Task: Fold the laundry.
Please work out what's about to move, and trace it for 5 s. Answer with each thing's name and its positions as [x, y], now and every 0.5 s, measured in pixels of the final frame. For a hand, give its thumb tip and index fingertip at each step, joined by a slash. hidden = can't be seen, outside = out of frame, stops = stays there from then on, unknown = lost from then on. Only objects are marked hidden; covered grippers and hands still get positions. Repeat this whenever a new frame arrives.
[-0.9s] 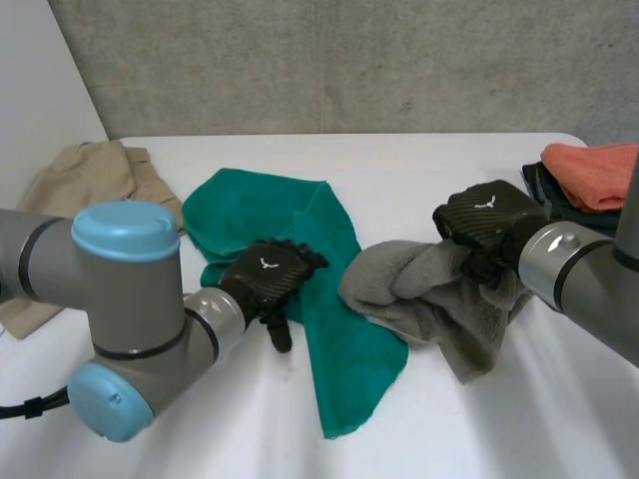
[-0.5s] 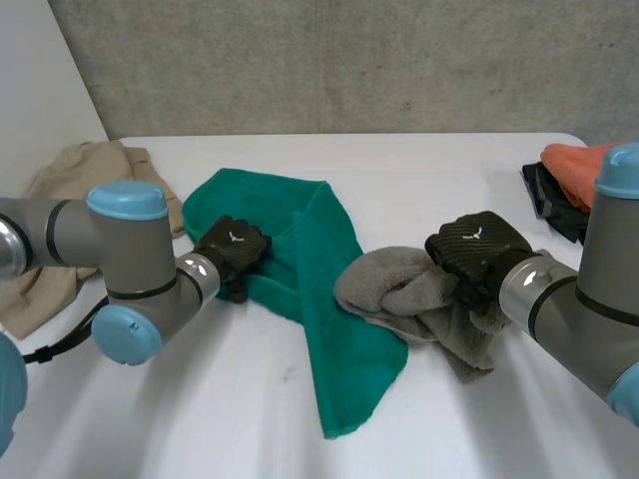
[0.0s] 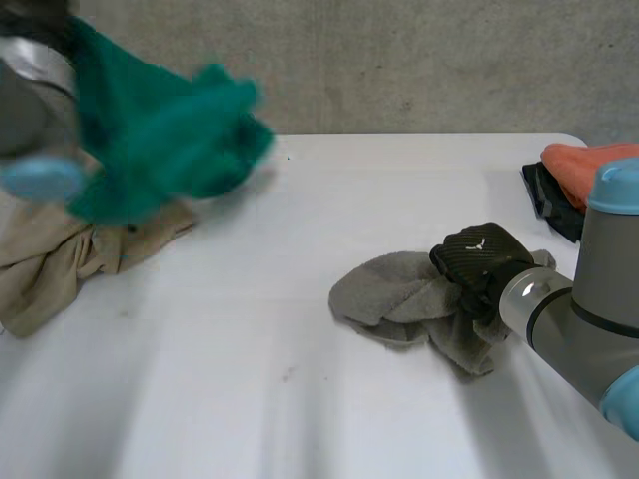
green cloth: [158, 135] [84, 188] stops
gray towel: [438, 304] [434, 303] [359, 342] [352, 317] [321, 220] [310, 247] [311, 267] [312, 283] [323, 267] [353, 278] [360, 271]
left robot hand: [76, 44]/[74, 18] [116, 162]/[118, 70] [175, 258]/[181, 159] [247, 355]/[271, 265] [239, 187]/[250, 149] [233, 273]/[256, 232] [211, 300]/[232, 254] [196, 316]/[213, 275] [154, 253]/[165, 229] [136, 234]/[150, 213] [144, 234]/[157, 213]
right robot hand: [467, 307]/[440, 272] [444, 299]/[413, 263] [372, 342]/[312, 252] [467, 314]/[420, 237] [444, 167]/[431, 138] [451, 241]/[437, 219] [457, 274]/[442, 249] [462, 301]/[446, 274] [519, 269]/[505, 240] [578, 237]/[554, 212] [566, 249]/[539, 221]

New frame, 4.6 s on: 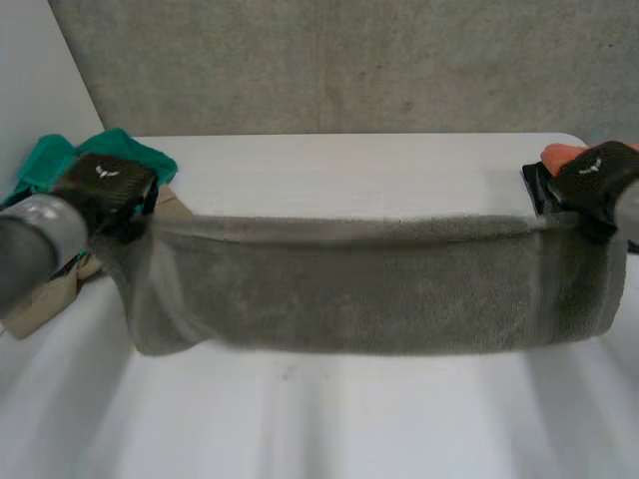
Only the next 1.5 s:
gray towel: [359, 282] [361, 268] [362, 254] [363, 241]
left robot hand: [135, 233]/[149, 212] [146, 235]/[159, 213] [157, 237]/[169, 215] [168, 239]/[179, 217]
right robot hand: [589, 232]/[562, 208] [560, 253]/[534, 224] [531, 275]/[505, 240] [502, 297]/[476, 256]

